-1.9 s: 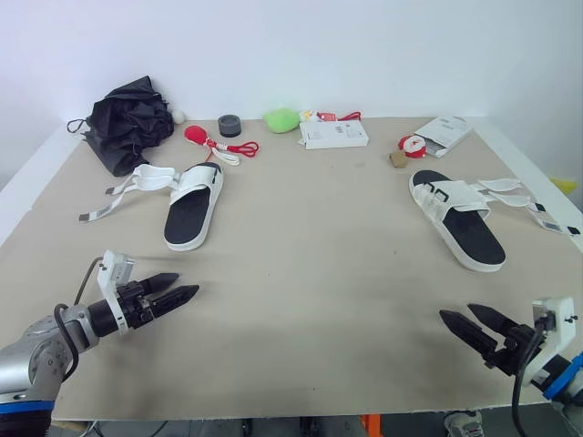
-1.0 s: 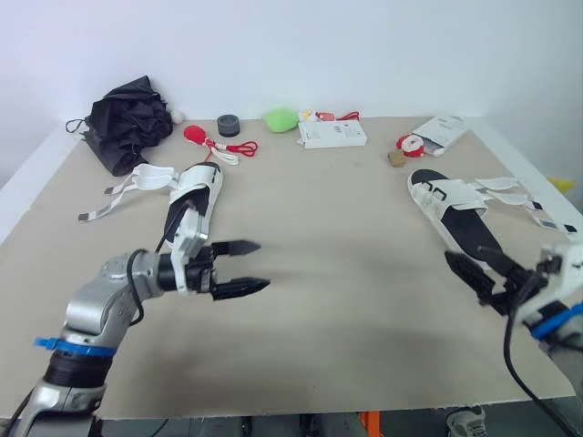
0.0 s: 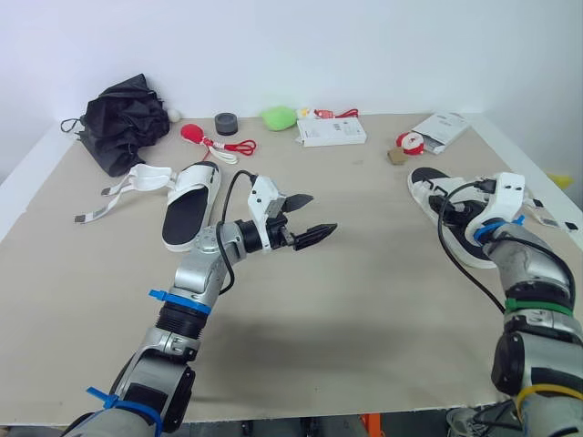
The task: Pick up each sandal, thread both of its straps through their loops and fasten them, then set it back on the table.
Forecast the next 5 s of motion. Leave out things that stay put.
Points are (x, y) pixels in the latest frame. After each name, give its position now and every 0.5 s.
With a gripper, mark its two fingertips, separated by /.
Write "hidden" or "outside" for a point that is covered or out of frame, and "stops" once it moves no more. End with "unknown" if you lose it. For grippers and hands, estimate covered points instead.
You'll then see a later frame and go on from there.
white and black sandal: (462, 216) (456, 211) (455, 210) (445, 218) (381, 245) (337, 265) (325, 274) stops
left gripper: (314, 198)/(337, 225) (312, 202)/(335, 230) (311, 204)/(335, 230) (303, 205)/(326, 232) (265, 220)/(277, 254) (246, 249)/(250, 275) (260, 276)/(260, 283) (270, 275)/(270, 280) (279, 267)/(279, 272) (279, 266)/(279, 270) (274, 273)/(272, 277)
right gripper: (428, 198)/(446, 195) (423, 194)/(438, 190) (414, 200)/(428, 193) (414, 211)/(427, 205) (363, 254)/(377, 241) (328, 288)/(342, 271) (318, 301)/(332, 284) (317, 297)/(331, 280) stops

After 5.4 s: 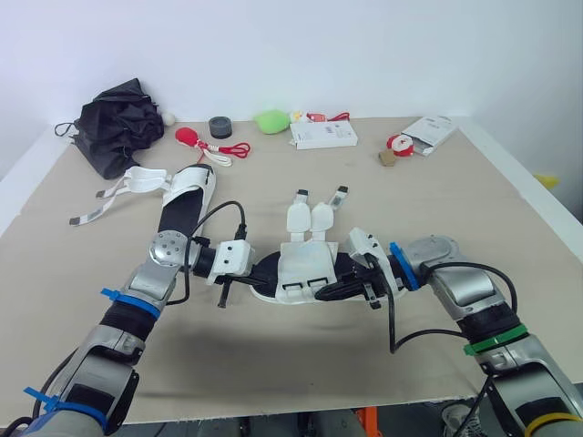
left gripper: (270, 280)/(268, 283) (277, 278)/(275, 281) (272, 280)/(271, 283) (275, 280)/(273, 284) (277, 281)/(275, 284) (278, 282)/(276, 285) stops
right gripper: (314, 296)/(329, 280) (319, 296)/(332, 280) (333, 311)/(342, 267) (334, 265)/(343, 240) (333, 226)/(343, 216) (321, 212)/(333, 205) (310, 198)/(324, 194) (311, 192)/(325, 189) (320, 191)/(333, 188) (327, 194)/(338, 191) (327, 215)/(334, 212)

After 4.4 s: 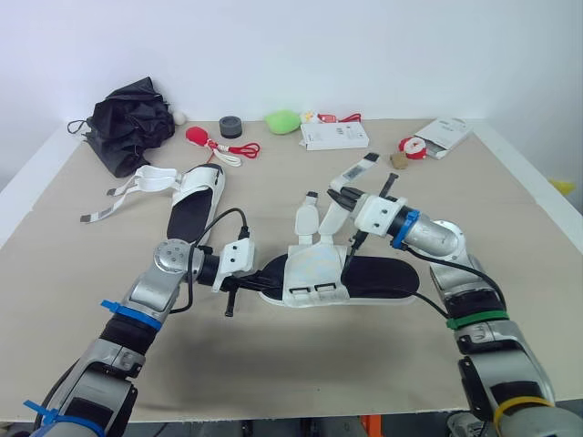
right gripper: (327, 190)/(339, 187) (327, 211)/(335, 208) (326, 232)/(331, 229) (341, 246)/(351, 228) (360, 260)/(376, 223) (338, 304)/(357, 268) (306, 322)/(328, 297) (301, 316)/(317, 299) (304, 313)/(310, 307) (317, 277)/(322, 273) (317, 260)/(322, 257)

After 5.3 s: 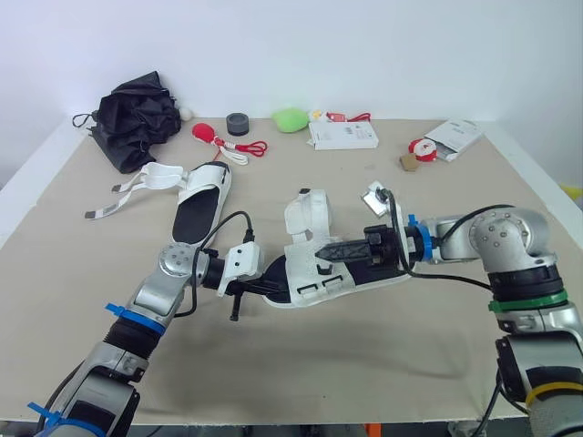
right gripper: (314, 254)/(319, 251) (322, 266)/(326, 263) (323, 276)/(328, 272) (341, 278)/(341, 266) (354, 310)/(356, 291) (335, 300)/(344, 287) (325, 293)/(338, 279) (322, 292)/(327, 286) (327, 310)/(330, 306) (332, 355)/(332, 347) (318, 291)/(321, 286)

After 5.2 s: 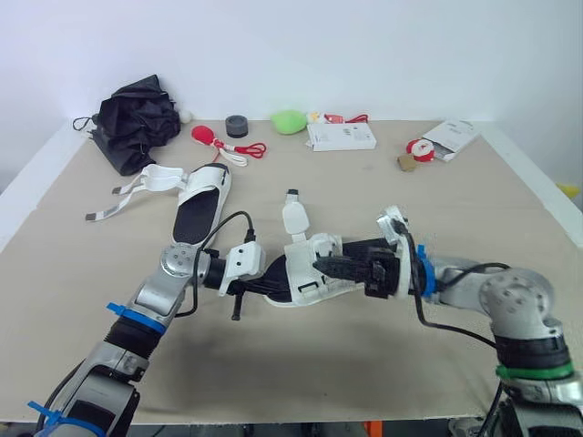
right gripper: (312, 265)/(317, 261) (304, 244)/(309, 242) (311, 226)/(316, 229) (321, 208)/(327, 218) (322, 212)/(326, 219) (324, 214)/(326, 219) (321, 206)/(322, 211) (314, 194)/(315, 199) (304, 184)/(305, 189) (305, 198)/(306, 202) (303, 215)/(305, 219)

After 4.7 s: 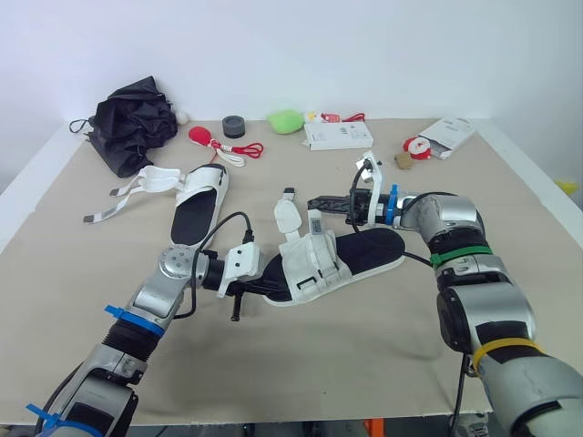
white and black sandal: (325, 259) (326, 261) (326, 261) (328, 263) (330, 265) (335, 273) stops
right gripper: (307, 202)/(309, 207) (300, 223)/(302, 228) (324, 196)/(327, 200) (353, 225)/(357, 230) (342, 277)/(345, 265) (337, 290)/(340, 272) (335, 244)/(338, 231) (312, 227)/(318, 222) (287, 219)/(293, 218) (282, 201)/(287, 203) (283, 198)/(288, 201)

